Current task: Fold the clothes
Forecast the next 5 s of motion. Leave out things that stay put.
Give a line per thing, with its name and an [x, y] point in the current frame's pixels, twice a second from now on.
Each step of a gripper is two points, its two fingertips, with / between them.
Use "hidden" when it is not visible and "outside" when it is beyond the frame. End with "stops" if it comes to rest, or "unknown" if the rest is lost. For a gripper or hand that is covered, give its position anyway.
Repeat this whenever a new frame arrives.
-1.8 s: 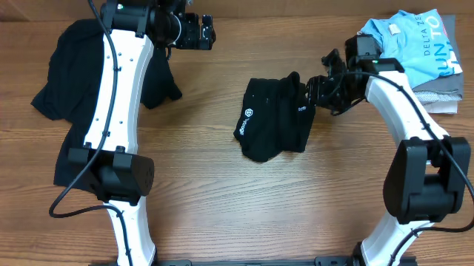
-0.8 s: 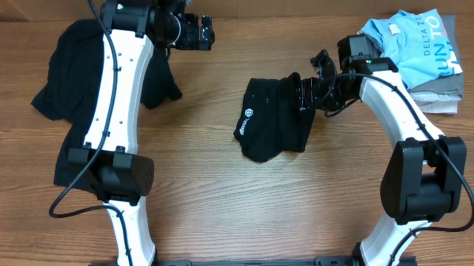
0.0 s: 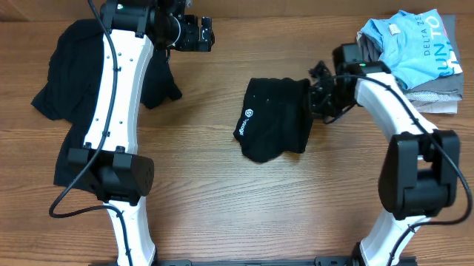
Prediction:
folded black shirt with white logo: [276, 117] [279, 118] [283, 118] [286, 118] [301, 87] [322, 51] [377, 14] [402, 17] [406, 41] [407, 47] [406, 48]
robot's right gripper: [302, 115]/[302, 115] [309, 115]/[327, 124] [299, 111]/[324, 121] [299, 115]/[303, 117] [293, 104]/[294, 105] [335, 37]/[336, 37] outside outside [432, 48]/[432, 64] [453, 37]/outside [418, 7]/[455, 14]

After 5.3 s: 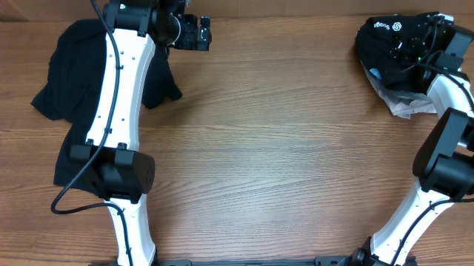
robot's left gripper: [174, 38]/[210, 38] [173, 38]/[209, 38] [173, 38]/[209, 38] [173, 38]/[209, 38] [173, 38]/[209, 38] [173, 38]/[209, 38] [173, 38]/[209, 38] [173, 38]/[209, 38] [173, 38]/[209, 38] [171, 41]/[207, 42] [151, 12]/[195, 16]
robot's right gripper: [397, 39]/[428, 47] [423, 14]/[459, 24] outside [399, 43]/[441, 48] [388, 35]/[431, 37] [345, 91]/[390, 81] [340, 143]/[380, 138] [340, 150]/[378, 148] stops

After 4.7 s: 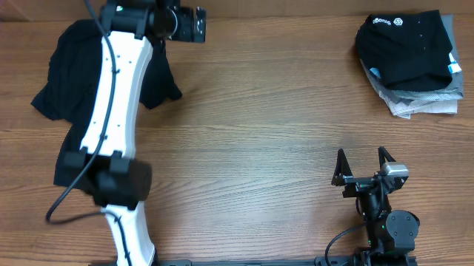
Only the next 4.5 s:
robot's left gripper: [166, 22]/[204, 24] [142, 51]/[186, 56] [113, 131]/[155, 130] [113, 148]/[155, 147] [123, 157]/[161, 156] stops

